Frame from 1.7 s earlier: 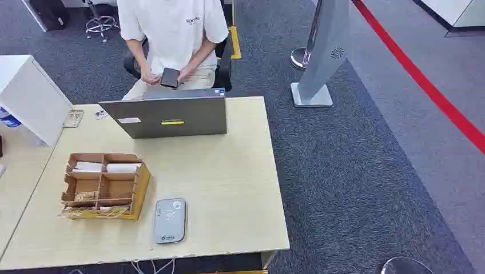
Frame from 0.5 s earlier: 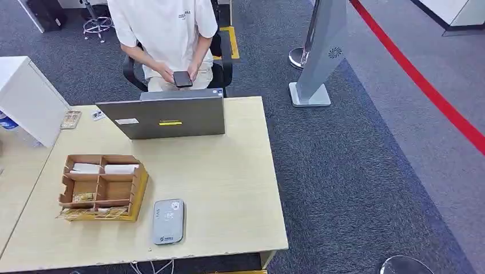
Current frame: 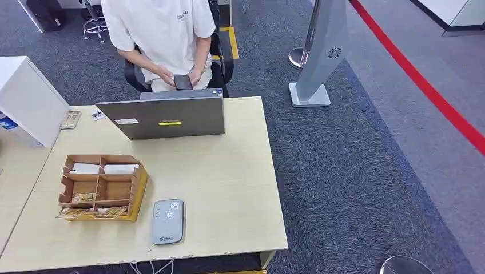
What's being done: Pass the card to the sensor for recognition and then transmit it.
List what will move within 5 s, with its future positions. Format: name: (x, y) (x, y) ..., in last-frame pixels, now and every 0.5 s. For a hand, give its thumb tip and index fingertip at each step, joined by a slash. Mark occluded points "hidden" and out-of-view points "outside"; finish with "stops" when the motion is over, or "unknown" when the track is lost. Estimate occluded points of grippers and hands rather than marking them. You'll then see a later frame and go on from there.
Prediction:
white ID card: (99, 115) (99, 115) (99, 115) (99, 115) (99, 115) (99, 115) (98, 116) (90, 95) hidden hidden (1, 93)
human hand on the left: (173, 76)/(174, 86) (173, 79)/(174, 87) (174, 81)/(174, 88) (175, 81)/(174, 88) (175, 81)/(174, 88) (164, 82)/(162, 90) (111, 92)/(102, 102) (89, 88)/(83, 93) outside outside outside

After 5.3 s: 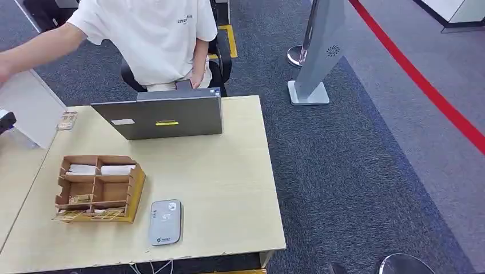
white ID card: (2, 114) (86, 122) (143, 138) (158, 163) (157, 179) (155, 195) (152, 197) (149, 195) (99, 140) (31, 73) (33, 86)
human hand on the left: outside outside (172, 78)/(171, 88) (174, 77)/(173, 87) (174, 79)/(173, 88) (175, 81)/(173, 89) (176, 81)/(174, 88) (176, 80)/(176, 87) (152, 79)/(142, 80) (45, 76)/(8, 53) (39, 82)/(27, 82)
human hand on the right: (192, 86)/(185, 91) (186, 80)/(186, 89) (185, 78)/(186, 88) (191, 82)/(186, 89) (192, 82)/(187, 89) (192, 83)/(187, 89) (193, 81)/(188, 88) (194, 79)/(189, 86) (194, 79)/(189, 86) (190, 83)/(184, 88) (191, 82)/(185, 88)
left robot hand: outside outside (134, 144)/(139, 135) (152, 168)/(158, 159) (152, 183)/(157, 174) (152, 198)/(156, 190) (149, 200)/(152, 192) (145, 199)/(149, 190) (91, 146)/(94, 137) (21, 76)/(22, 65) (23, 86)/(23, 76)

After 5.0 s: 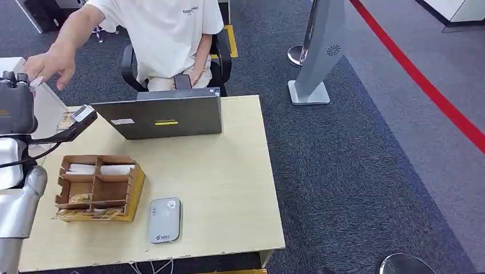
white ID card: (33, 86) (74, 99) (100, 126) stops
human hand on the left: (39, 82)/(27, 82) (69, 92)/(61, 95) (102, 124)/(99, 133) (103, 125)/(100, 135) outside outside outside outside outside outside outside
left robot hand: (23, 86)/(23, 76) (59, 118)/(52, 70) (84, 202)/(79, 164) (86, 234)/(81, 188) (85, 239)/(77, 193) (87, 237)/(82, 193) (96, 231)/(93, 189) (106, 226)/(103, 184) (114, 220)/(110, 179) (111, 220)/(106, 180) (109, 214)/(108, 192)

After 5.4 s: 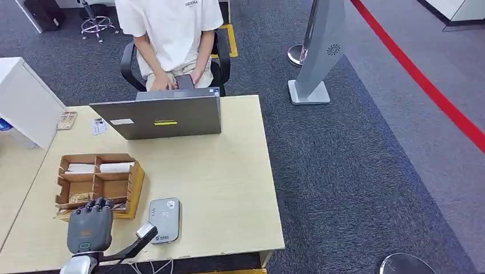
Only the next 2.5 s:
yellow card in clear sleeve: (111, 207) (112, 198) (103, 166) (54, 100) (42, 86) (53, 101)
human hand on the left: (174, 86)/(167, 93) (173, 86)/(166, 93) (173, 86)/(166, 93) (124, 71)/(125, 86) (62, 86)/(43, 80) (57, 97)/(42, 96)
left robot hand: (108, 210)/(109, 202) (108, 200)/(109, 191) (99, 168)/(102, 159) (47, 109)/(49, 102) (40, 94)/(42, 87) (56, 113)/(50, 74)

